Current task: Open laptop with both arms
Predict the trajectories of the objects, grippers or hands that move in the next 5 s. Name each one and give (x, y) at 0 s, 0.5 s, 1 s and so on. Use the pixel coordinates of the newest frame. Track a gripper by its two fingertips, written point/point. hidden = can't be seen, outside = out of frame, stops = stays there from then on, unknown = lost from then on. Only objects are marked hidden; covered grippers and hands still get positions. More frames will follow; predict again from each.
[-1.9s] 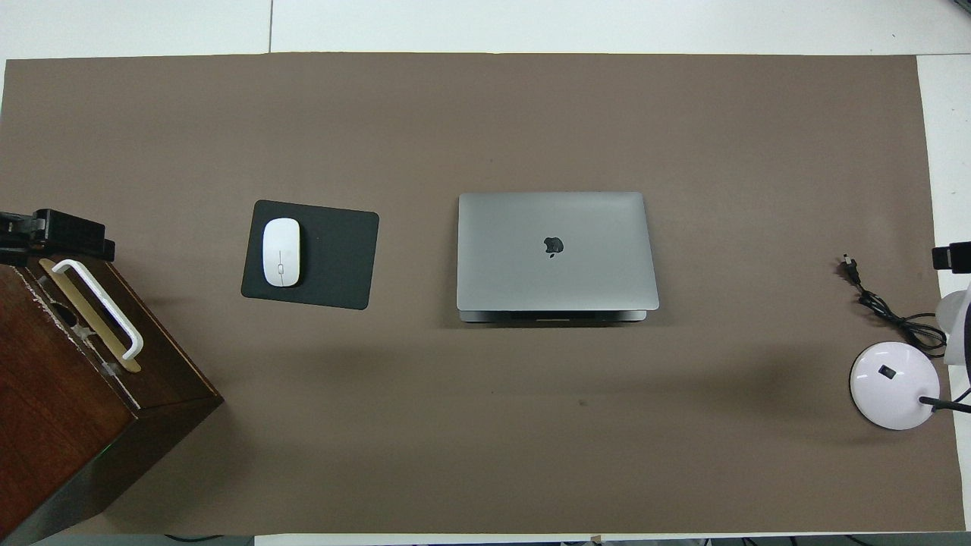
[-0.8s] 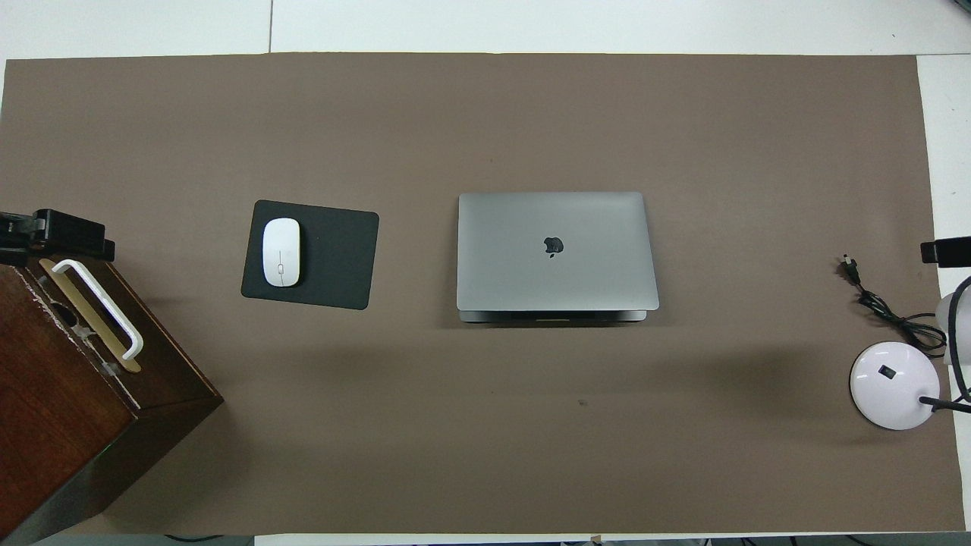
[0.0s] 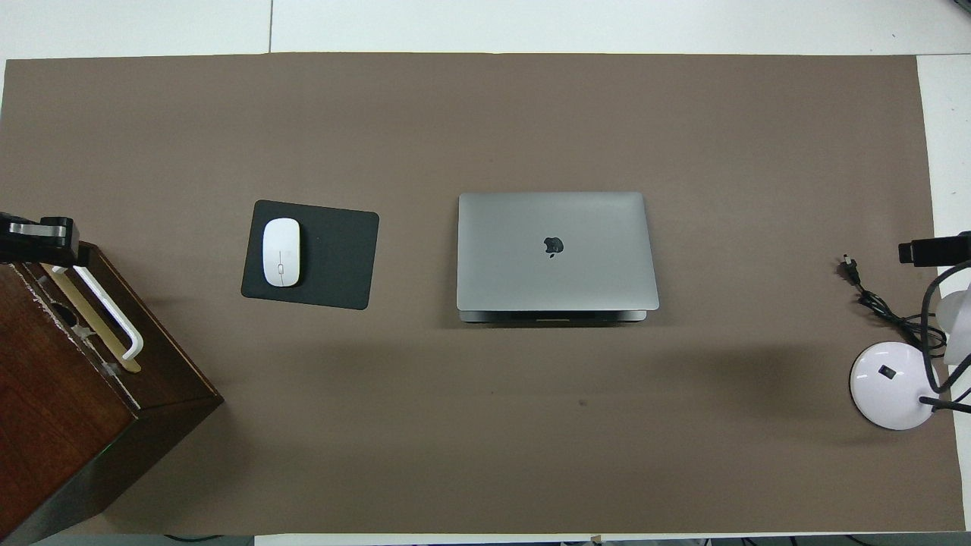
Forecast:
robot's left gripper: (82, 255)/(63, 257) (92, 259)/(91, 259) (163, 266)/(162, 266) (233, 281)/(232, 281) (298, 297)/(298, 297) (347, 311)/(346, 311) (394, 316)/(393, 316) (427, 321)/(427, 320) (444, 338)/(444, 338) (456, 341)/(456, 341) (466, 327)/(466, 326)
robot's right gripper: outside/(908, 251) (916, 256)/(854, 243) (829, 276)/(776, 263) (754, 288)/(707, 271) (683, 311)/(641, 290) (649, 337)/(619, 313) (617, 352)/(590, 325) (607, 363)/(588, 329) (602, 362)/(581, 328) (590, 351)/(568, 315) (579, 342)/(556, 306)

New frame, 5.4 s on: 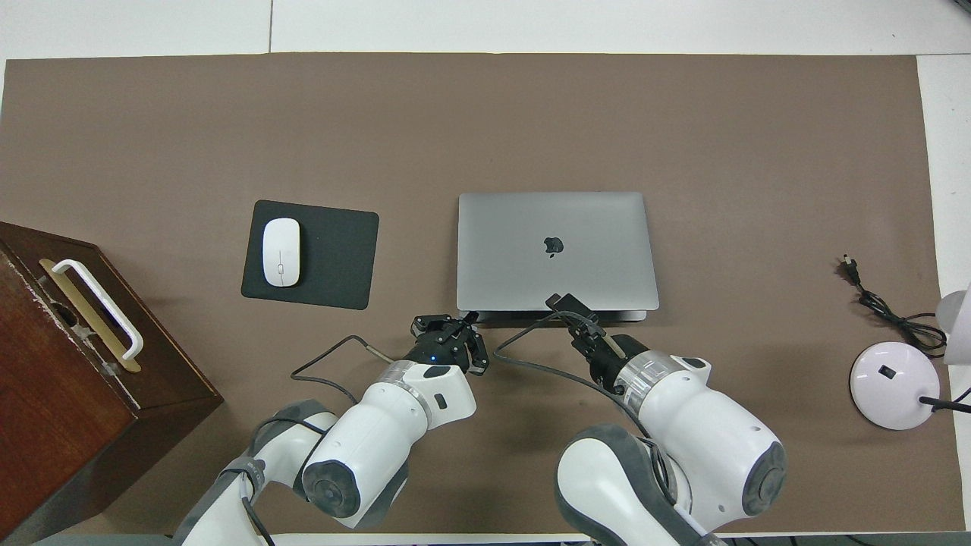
robot's left gripper: (474, 313)/(473, 313) (466, 297)/(466, 296) (465, 289)/(465, 289) stops
robot's right gripper: (575, 336)/(551, 300) (580, 326)/(557, 289) (581, 322)/(558, 285) (577, 318)/(554, 280) (574, 319)/(552, 281) (574, 319)/(551, 281) (567, 306)/(544, 268) (562, 290)/(540, 250) (556, 268)/(536, 227) (562, 229)/(544, 184) (570, 182)/(551, 135)

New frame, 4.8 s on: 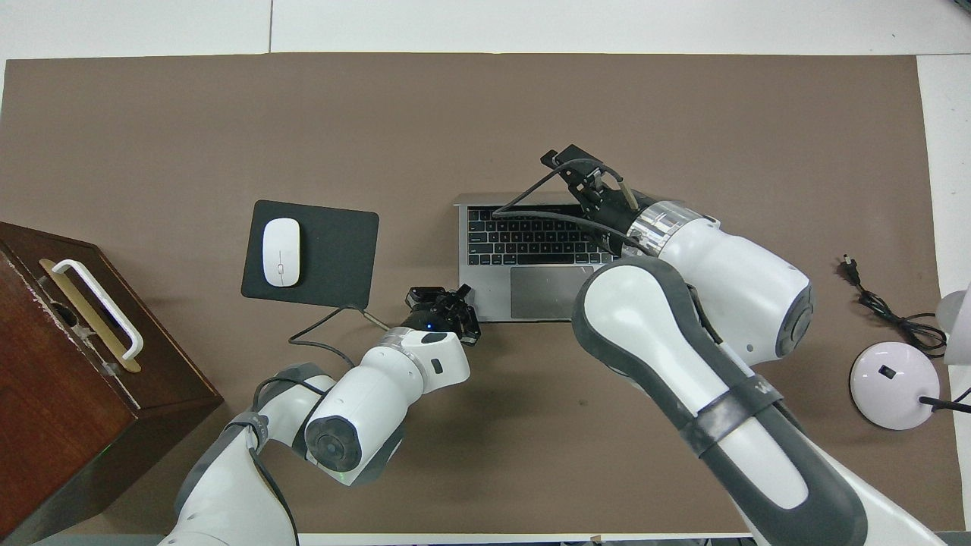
silver laptop: (557, 256) (557, 236) (557, 226) stops
robot's left gripper: (466, 287)/(465, 286) (466, 287)/(465, 286) (466, 287)/(465, 286) (466, 287)/(465, 286) (470, 287)/(469, 287) (476, 286)/(476, 286) (464, 295)/(463, 295) (414, 283)/(414, 282) (277, 267)/(277, 267) (137, 263)/(136, 263) (114, 269)/(68, 263)
robot's right gripper: (566, 203)/(547, 157) (576, 157)/(557, 107) (582, 141)/(563, 90) (583, 137)/(559, 87) (616, 140)/(583, 87) (704, 194)/(650, 154) (862, 216)/(787, 209) outside/(894, 229) (929, 250)/(853, 250) (918, 253)/(841, 252) (918, 254)/(842, 253)

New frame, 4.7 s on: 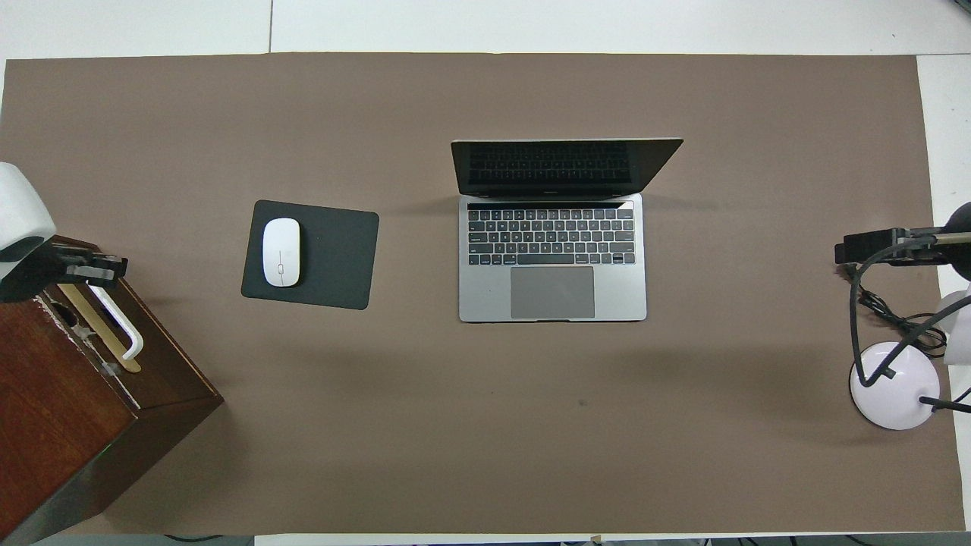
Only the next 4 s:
robot's left gripper: (116, 264)/(109, 263) (109, 266)/(41, 259) (81, 244)/outside (63, 224)/outside (91, 220)/(11, 220) (102, 215)/(22, 219) stops

